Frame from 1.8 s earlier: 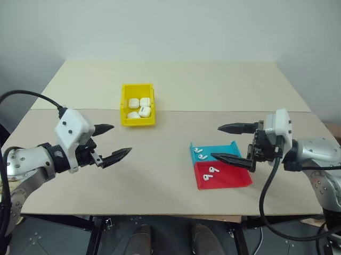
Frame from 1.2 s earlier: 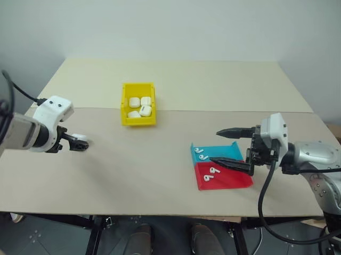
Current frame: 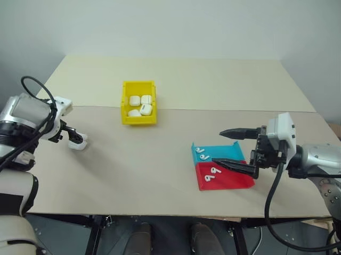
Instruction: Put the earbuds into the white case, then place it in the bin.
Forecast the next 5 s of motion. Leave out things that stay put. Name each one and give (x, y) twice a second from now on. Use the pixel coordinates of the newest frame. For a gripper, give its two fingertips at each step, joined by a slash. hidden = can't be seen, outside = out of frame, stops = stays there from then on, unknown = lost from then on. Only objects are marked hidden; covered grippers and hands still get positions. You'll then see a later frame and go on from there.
white earbud case: (79, 140) (79, 140) (79, 140) (80, 104) (172, 81) (197, 105) (188, 122) (187, 120) (186, 120) (191, 119) (197, 120)
white earbud: (208, 177) (208, 177) (208, 177) (208, 177) (208, 177) (208, 177) (208, 177) (208, 177) hidden (221, 124) (212, 111)
left gripper: (67, 130)/(82, 141) (72, 134)/(88, 146) (75, 134)/(90, 146) (75, 102)/(93, 111) (168, 79)/(186, 95) (194, 100)/(209, 122) (185, 117)/(199, 138) (185, 116)/(199, 135) (184, 116)/(198, 135) (189, 115)/(202, 136) (195, 116)/(208, 138)
right gripper: (219, 134)/(212, 159) (219, 132)/(211, 158) (219, 130)/(211, 157) (220, 127)/(210, 153) (217, 121)/(206, 145) (218, 144)/(214, 164) (212, 165)/(210, 180) (209, 171)/(209, 185) (208, 174)/(208, 181) (217, 136)/(215, 142) (212, 107)/(208, 113)

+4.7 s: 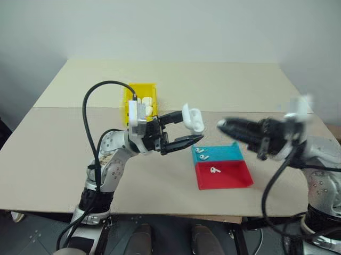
white earbud case: (193, 119) (200, 121) (198, 122) (197, 122) (196, 123) (195, 123) (188, 119) (180, 121) (179, 123) stops
white earbud: (221, 124) (206, 102) (208, 97) (204, 101) (200, 108) (197, 115) (191, 114) (183, 115) (182, 117) stops
left gripper: (191, 114)/(204, 136) (197, 117)/(210, 139) (196, 118)/(208, 140) (195, 119)/(207, 140) (194, 119)/(206, 139) (193, 120)/(205, 140) (187, 116)/(199, 136) (178, 116)/(190, 138) stops
right gripper: (221, 121)/(218, 126) (207, 98)/(201, 105) (208, 92)/(202, 99) (204, 96)/(199, 104) (200, 103)/(194, 110) (199, 104)/(192, 115) (204, 111)/(199, 131) (206, 132)/(210, 149) (201, 148)/(206, 156) (199, 151)/(203, 159) (199, 153)/(202, 159)

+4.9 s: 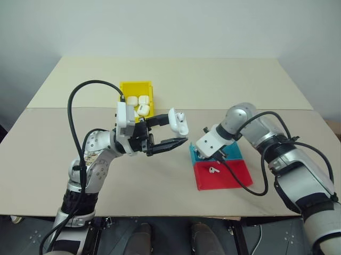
white earbud case: (178, 123) (178, 123) (178, 123) (182, 118) stops
white earbud: (181, 117) (181, 117) (181, 117) (185, 113) stops
white earbud: (203, 157) (203, 157) (203, 157) (207, 140) (213, 143) (212, 151) (213, 153) (214, 153) (214, 153) (214, 153) hidden
left gripper: (177, 118)/(188, 139) (177, 118)/(189, 139) (177, 118)/(189, 139) (180, 113)/(192, 136) stops
right gripper: (199, 152)/(202, 159) (199, 154)/(201, 158) (199, 154)/(201, 159) (203, 137)/(203, 143) (210, 140)/(209, 146) (209, 146)/(210, 154) (212, 141)/(213, 158) (210, 142)/(216, 156) (209, 144)/(216, 156) (208, 148)/(215, 158) (210, 150)/(213, 156)

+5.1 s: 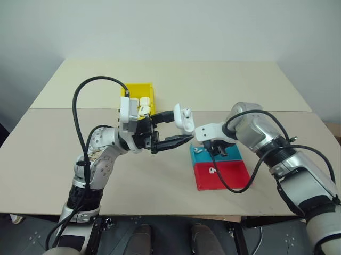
white earbud case: (184, 118) (192, 116) (201, 113) (209, 112) (210, 114) (210, 116) (210, 116) (210, 114) (207, 118) (207, 127) (203, 122)
white earbud: (187, 113) (194, 110) (203, 107) (211, 106) (211, 108) (212, 111) (212, 110) (212, 108) (208, 113) hidden hidden
white earbud: hidden hidden hidden (224, 100) (220, 108) (217, 116) (216, 117) (215, 116) (211, 122) (211, 131) hidden
left gripper: (182, 115)/(194, 137) (190, 112)/(202, 133) (199, 109)/(212, 129) (207, 109)/(220, 127) (208, 111)/(220, 130) (208, 113)/(220, 132) (208, 112)/(220, 132) (208, 110)/(220, 129) (205, 114)/(216, 134) (206, 121)/(216, 141) (201, 115)/(211, 134)
right gripper: (210, 150)/(213, 156) (214, 134)/(215, 139) (220, 112)/(217, 119) (224, 97)/(219, 104) (221, 104)/(216, 111) (218, 111)/(212, 119) (223, 110)/(216, 121) (232, 105)/(224, 122) (226, 103)/(223, 110) (201, 113)/(200, 115) (211, 119)/(210, 122)

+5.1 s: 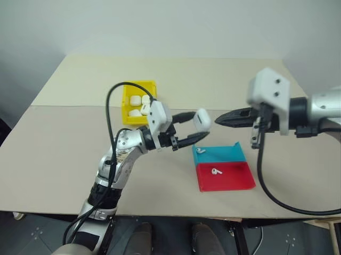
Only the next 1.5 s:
white earbud case: (202, 121) hidden hidden (140, 104)
left gripper: (199, 114)/(210, 132) (128, 78)/(144, 78) (129, 88)/(146, 94) (130, 95)/(149, 109)
right gripper: (215, 120)/(215, 122) (210, 101)/(210, 104) (210, 108)/(209, 110) (214, 110)/(214, 113)

